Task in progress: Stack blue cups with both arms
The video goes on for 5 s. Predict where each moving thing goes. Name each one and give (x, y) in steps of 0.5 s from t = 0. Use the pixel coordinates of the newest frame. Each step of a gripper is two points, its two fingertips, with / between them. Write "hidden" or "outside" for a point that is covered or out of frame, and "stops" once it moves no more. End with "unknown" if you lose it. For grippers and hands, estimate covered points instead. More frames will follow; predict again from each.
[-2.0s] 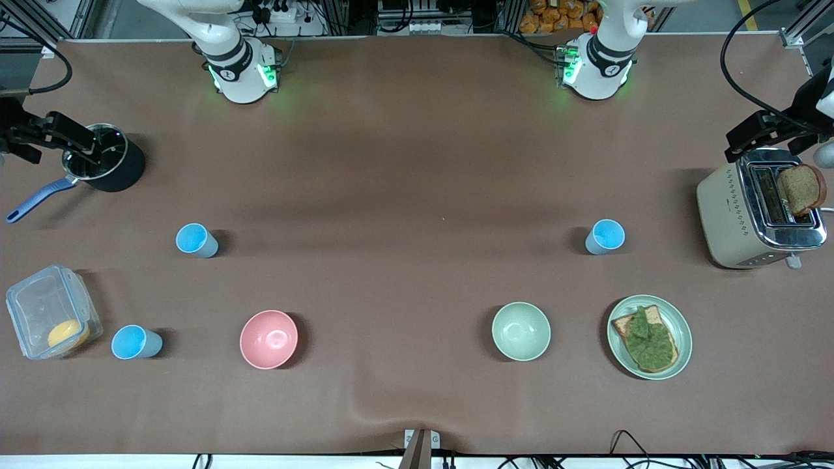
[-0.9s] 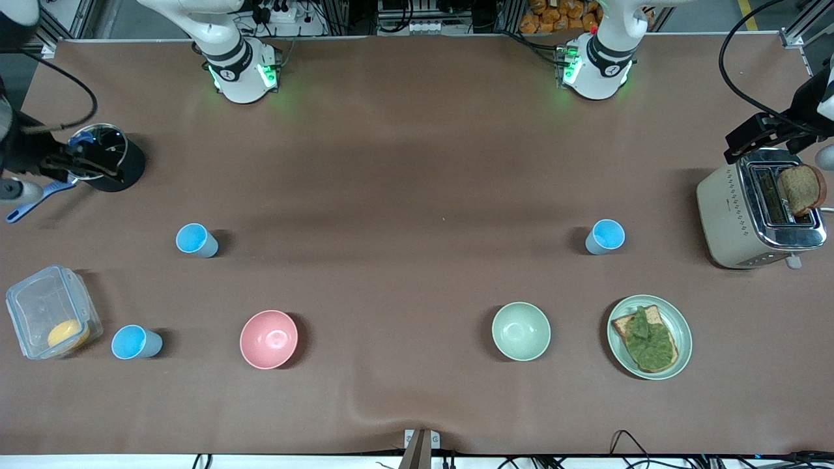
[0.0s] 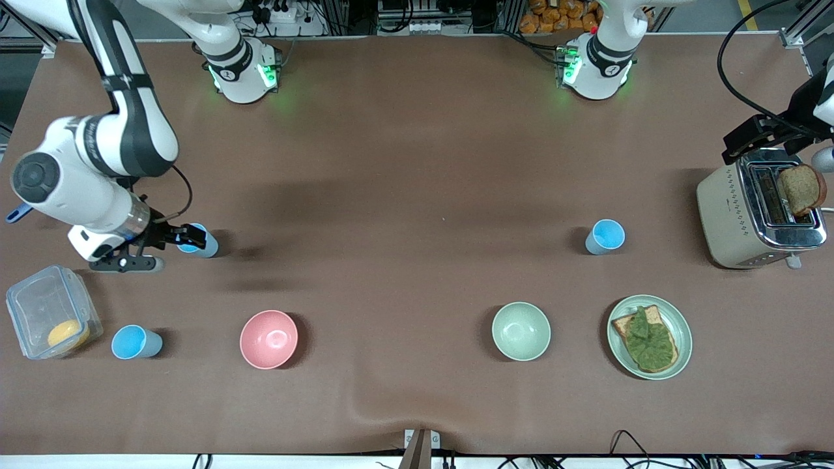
blue cup: (197, 240) (197, 240) (197, 240) (197, 240) (198, 241) (201, 244) (233, 242) (293, 238) hidden hidden hidden
robot's left gripper: (727, 160)/(784, 151) (726, 162)/(783, 152) (726, 162)/(783, 152) (726, 162)/(783, 152) (726, 162)/(782, 152) (726, 162)/(782, 152) (725, 162)/(782, 153) (702, 189)/(754, 178) (667, 226)/(714, 213) (625, 245)/(670, 234) (613, 249)/(657, 240)
robot's right gripper: (165, 246)/(203, 245) (184, 252)/(219, 251) (189, 249)/(224, 248) (187, 244)/(222, 243) (199, 244)/(223, 243) (209, 242)/(210, 242) (233, 240)/(235, 240) (333, 221)/(335, 221) (403, 216)/(405, 217) (414, 216)/(416, 216) (404, 209)/(427, 211)

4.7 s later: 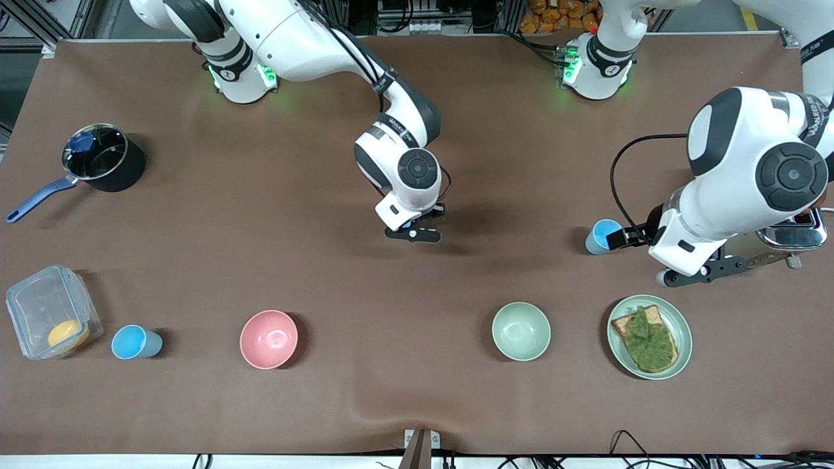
robot's left gripper: (615, 246)/(660, 236) (606, 257)/(648, 249) (588, 265)/(626, 258) (575, 259)/(611, 252) (572, 246)/(606, 240) (573, 240)/(605, 234) (573, 243)/(604, 237) (574, 241)/(597, 236) (580, 240)/(594, 237) (589, 239)/(590, 239) (588, 240)/(590, 239)
robot's right gripper: (411, 213)/(422, 214) (392, 202)/(430, 206) (305, 225)/(347, 231) (192, 226)/(236, 235) (124, 197)/(172, 206) (75, 171)/(125, 176) (74, 165)/(125, 167) stops

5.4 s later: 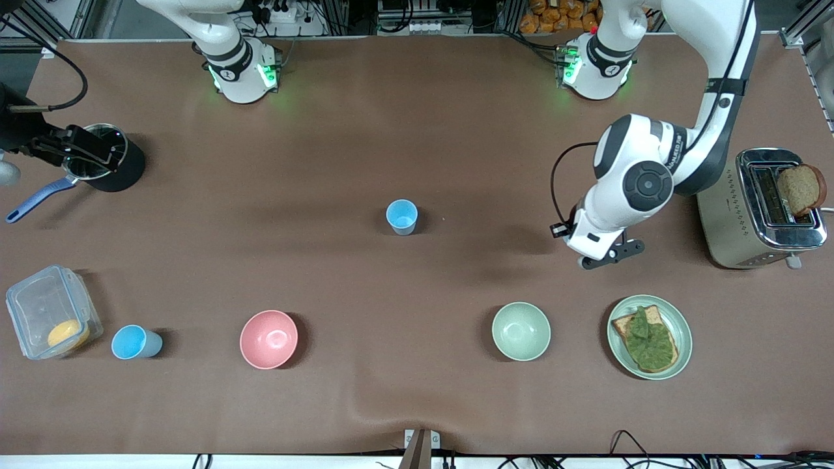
robot's left gripper: (567, 231)/(569, 231) (555, 220)/(557, 219) (503, 193)/(505, 192) (468, 186)/(470, 185) (422, 190)/(424, 190) (398, 202)/(400, 201) (386, 202)/(388, 202) (388, 204)/(389, 203) (389, 205)/(391, 205) (391, 206)/(392, 206) (385, 209)/(398, 204)

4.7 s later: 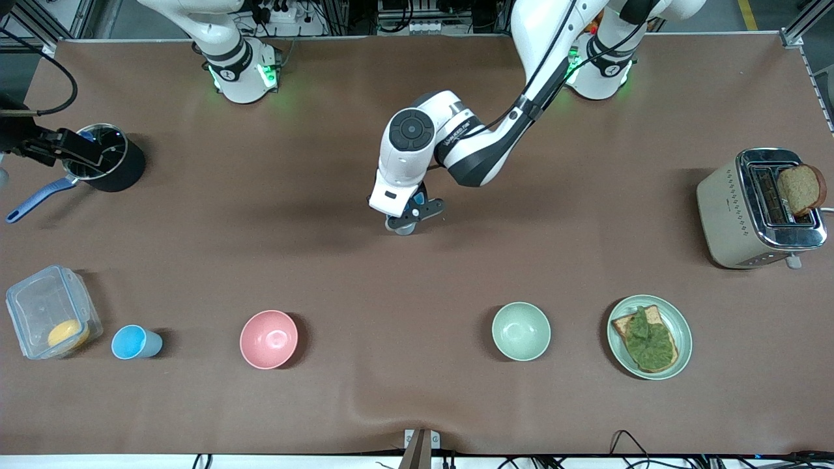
robot's left gripper: (390, 207)/(393, 206) (384, 209)/(398, 204) (395, 230)/(427, 217) (463, 234)/(502, 213) (553, 226)/(595, 206) (629, 199)/(675, 182) (673, 173)/(724, 160) (737, 161)/(792, 151) (750, 157)/(806, 148) (747, 155)/(802, 146) (735, 152)/(791, 145)
robot's right gripper: (57, 162)/(107, 168) (57, 162)/(106, 168) (56, 162)/(106, 168) (56, 162)/(106, 168) (56, 162)/(106, 168) (57, 163)/(108, 169) (71, 162)/(121, 168) stops

